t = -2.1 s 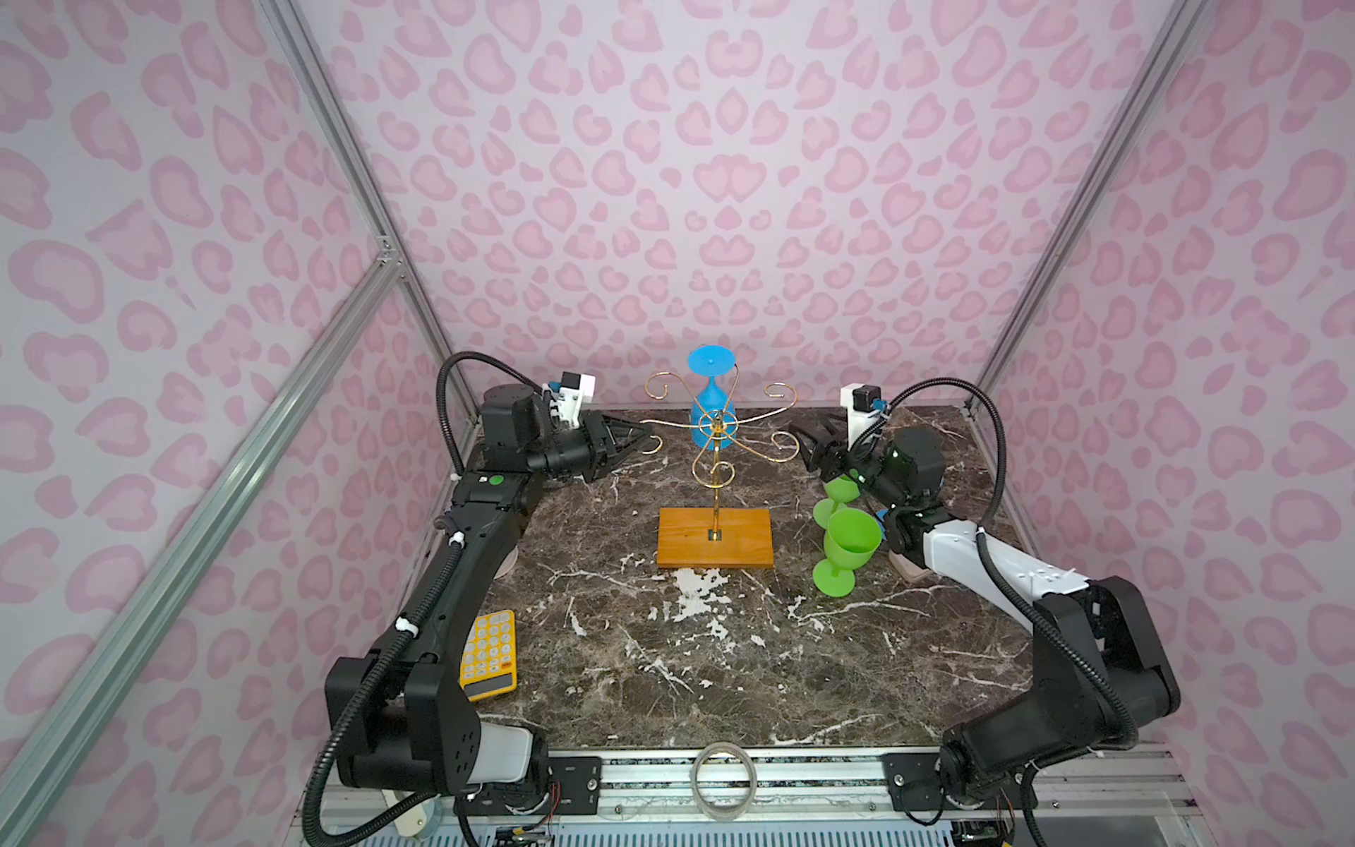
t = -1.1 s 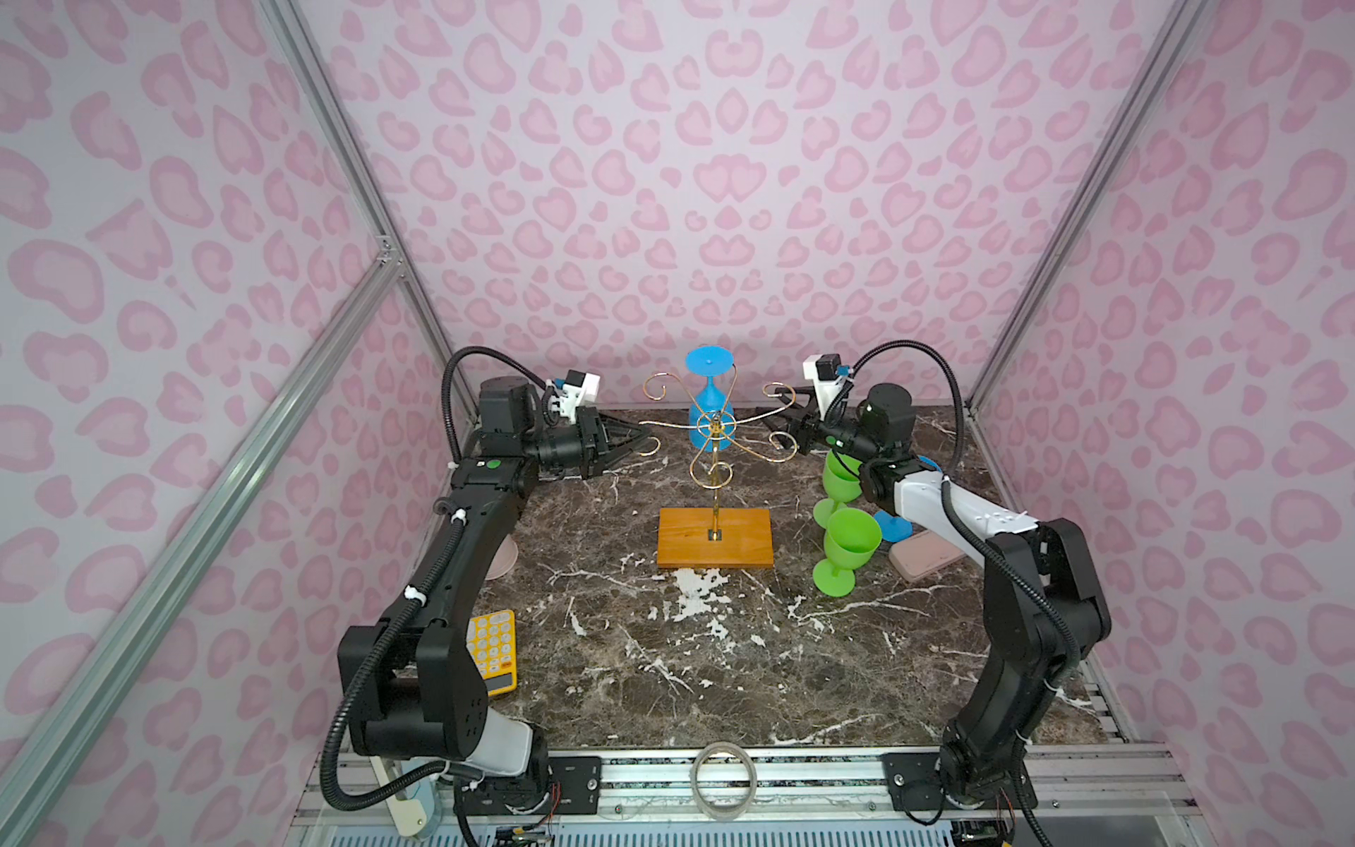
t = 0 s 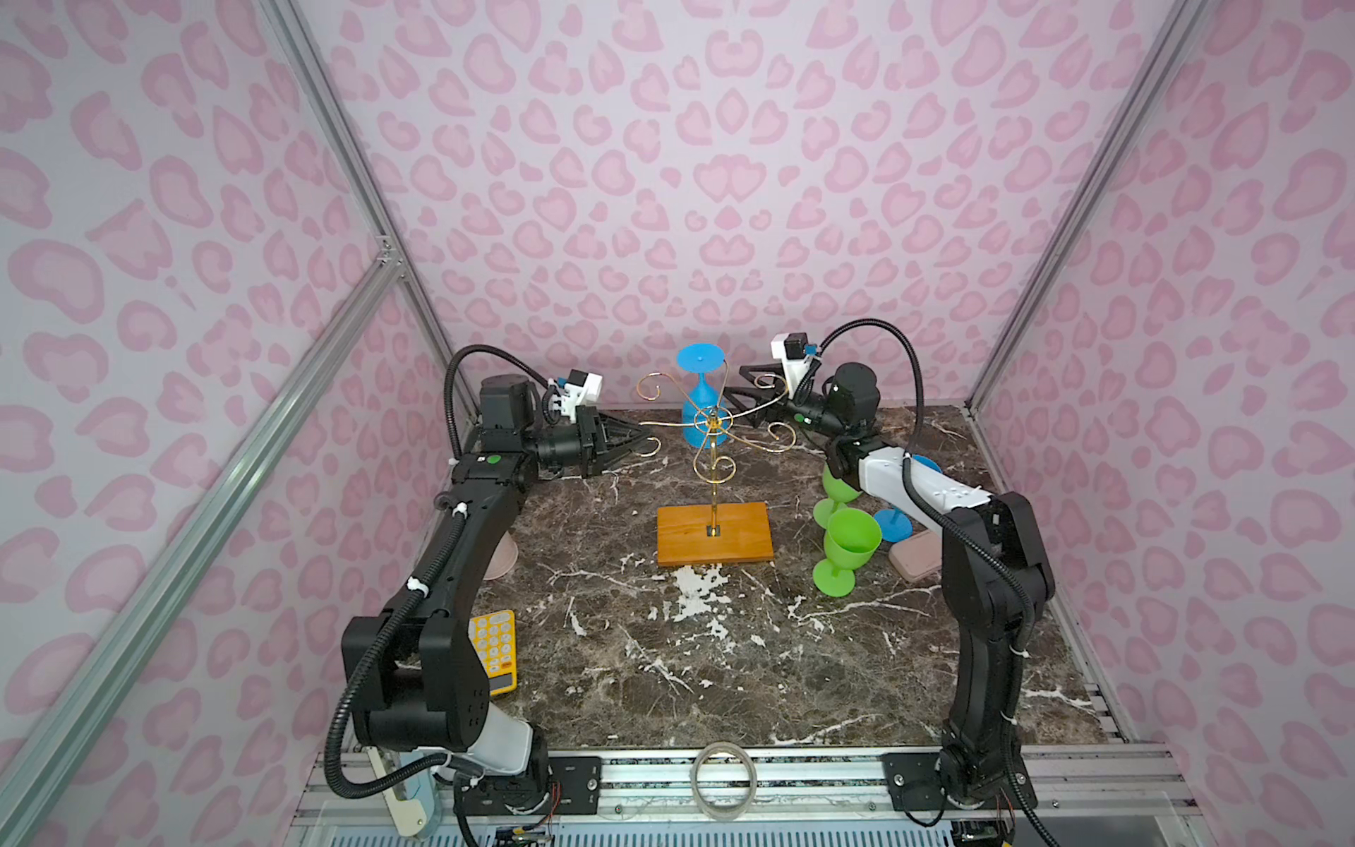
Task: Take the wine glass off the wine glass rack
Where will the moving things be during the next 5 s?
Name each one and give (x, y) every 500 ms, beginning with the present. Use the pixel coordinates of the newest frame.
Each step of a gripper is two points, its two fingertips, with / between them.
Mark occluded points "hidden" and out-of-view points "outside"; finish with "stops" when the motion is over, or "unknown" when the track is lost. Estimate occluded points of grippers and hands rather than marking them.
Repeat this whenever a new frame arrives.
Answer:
robot's left gripper: (651, 439)/(652, 435) (652, 438)/(653, 434) (654, 436)/(655, 433) (666, 431)/(666, 428) (665, 438)/(665, 435) (658, 446)/(658, 443) (654, 449)/(655, 442) (646, 466)/(655, 435) (645, 465)/(654, 433) (641, 454)/(650, 428) (628, 453)/(643, 437)
robot's right gripper: (722, 390)/(738, 371) (742, 394)/(758, 379) (741, 390)/(756, 375) (743, 392)/(759, 375) (745, 389)/(761, 372) (742, 388)/(757, 372) (741, 389)/(756, 374) (750, 390)/(766, 376) (763, 382)/(783, 370) (770, 386)/(792, 376) (783, 388)/(809, 380)

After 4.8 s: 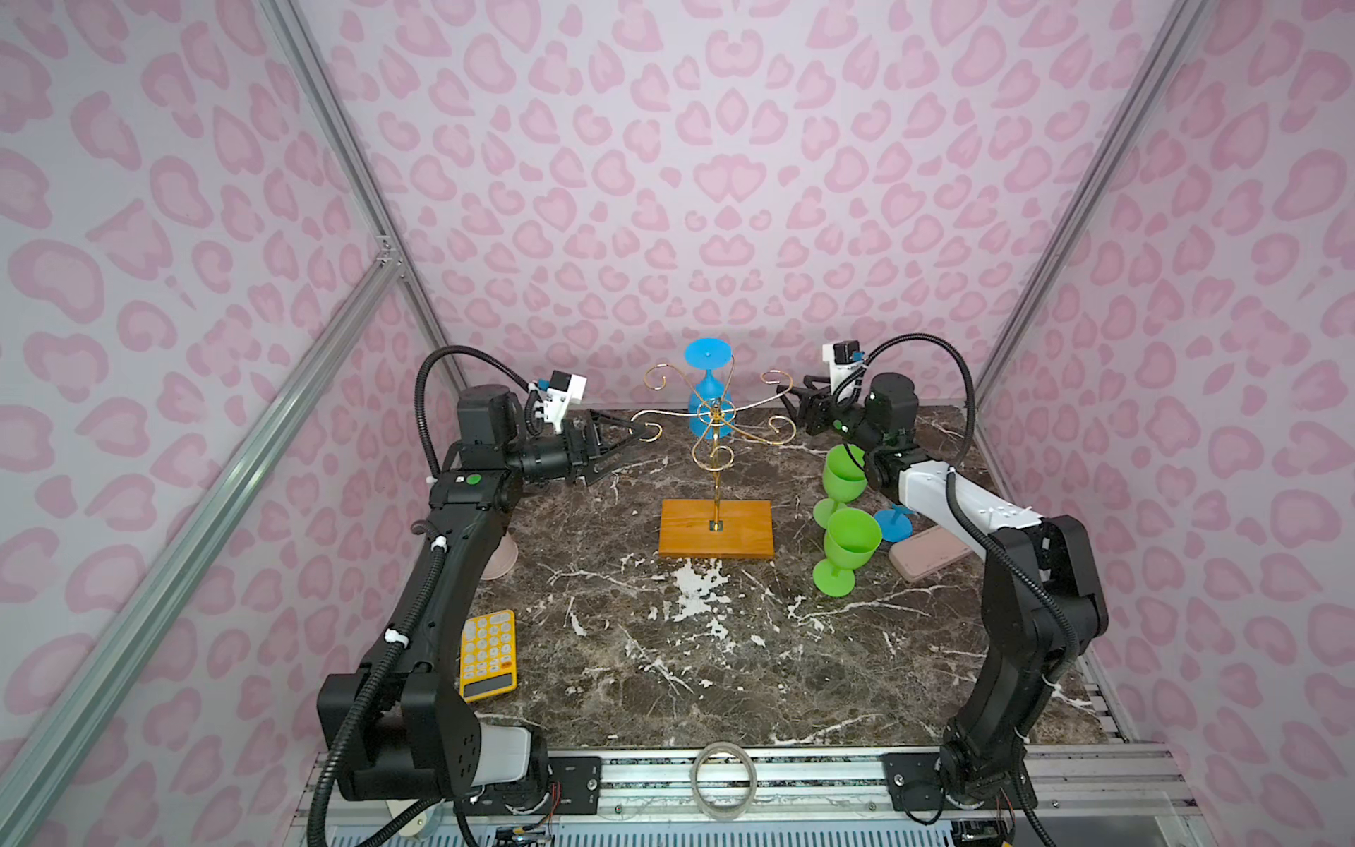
robot's left gripper: (633, 452)/(645, 431) (613, 460)/(637, 456) (608, 489)/(653, 514) (647, 491)/(693, 525) (671, 479)/(714, 509) (687, 462)/(729, 489) stops
robot's right gripper: (778, 388)/(803, 379) (788, 389)/(816, 383) (783, 395)/(813, 390) (812, 389)/(849, 392) (827, 358)/(867, 361) (766, 340)/(804, 330) (735, 364)/(771, 349) (727, 367)/(762, 351) (706, 363)/(747, 343) (694, 365)/(742, 342) (685, 365)/(732, 341)

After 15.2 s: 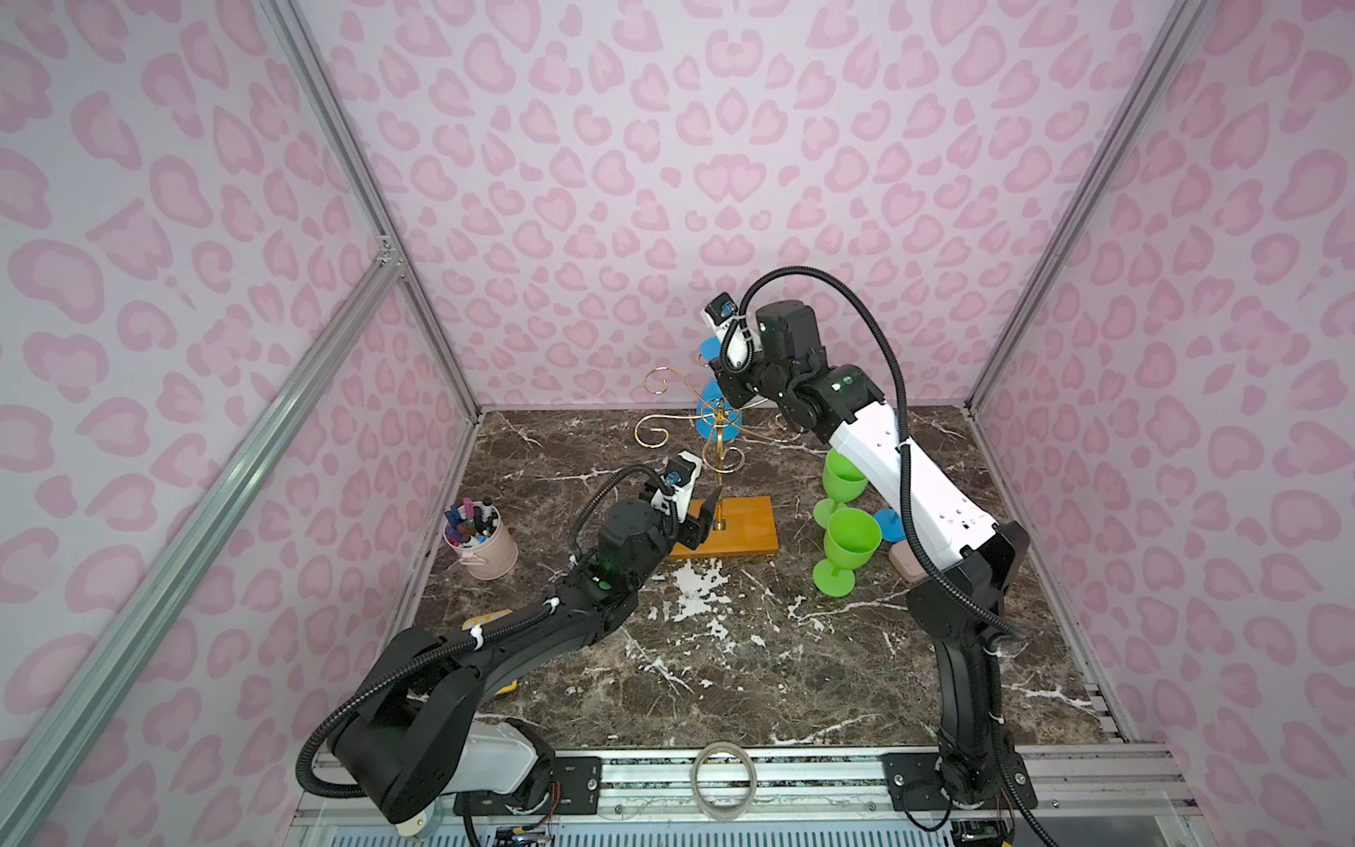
robot's left gripper: (686, 469)/(720, 488) (686, 471)/(720, 490) (686, 471)/(720, 490) (697, 472)/(732, 493) (709, 466)/(739, 481) stops
robot's right gripper: (710, 364)/(724, 353) (700, 361)/(730, 339) (705, 356)/(721, 345) (706, 356)/(721, 346) (707, 355)/(721, 345) (708, 355)/(721, 345) (710, 353)/(723, 344) (720, 353)/(753, 333) (780, 338)/(805, 336) (774, 323)/(790, 326) (766, 339)/(777, 345)

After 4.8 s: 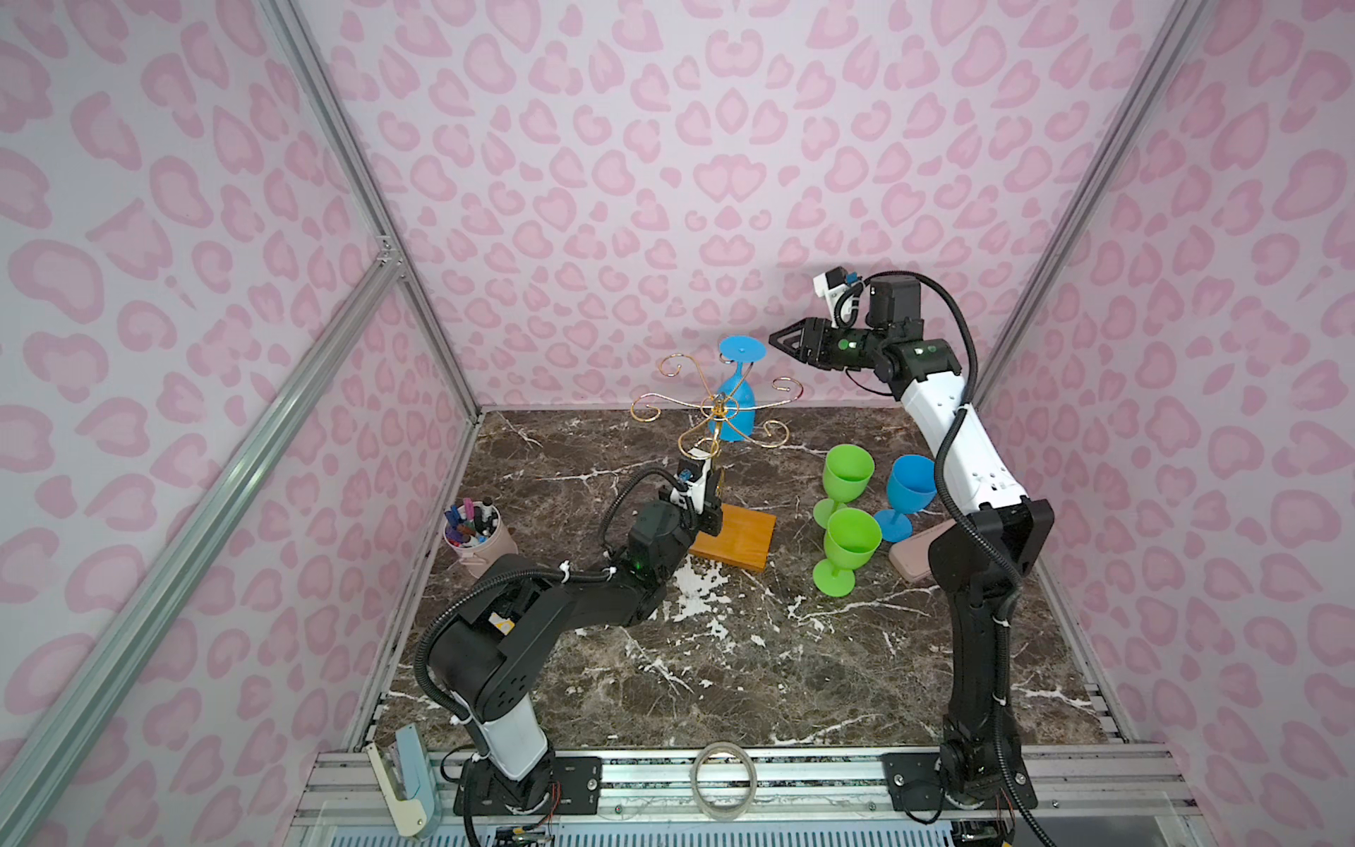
robot's right gripper: (770, 339)/(783, 343) (761, 340)/(770, 346) (752, 342)/(759, 347) (751, 343)/(755, 346) (753, 340)/(753, 340) (757, 340)/(757, 340) (761, 341)/(762, 342) (762, 347)/(762, 348) (760, 346)/(760, 347) (751, 350)/(752, 351) (742, 352)/(742, 353)

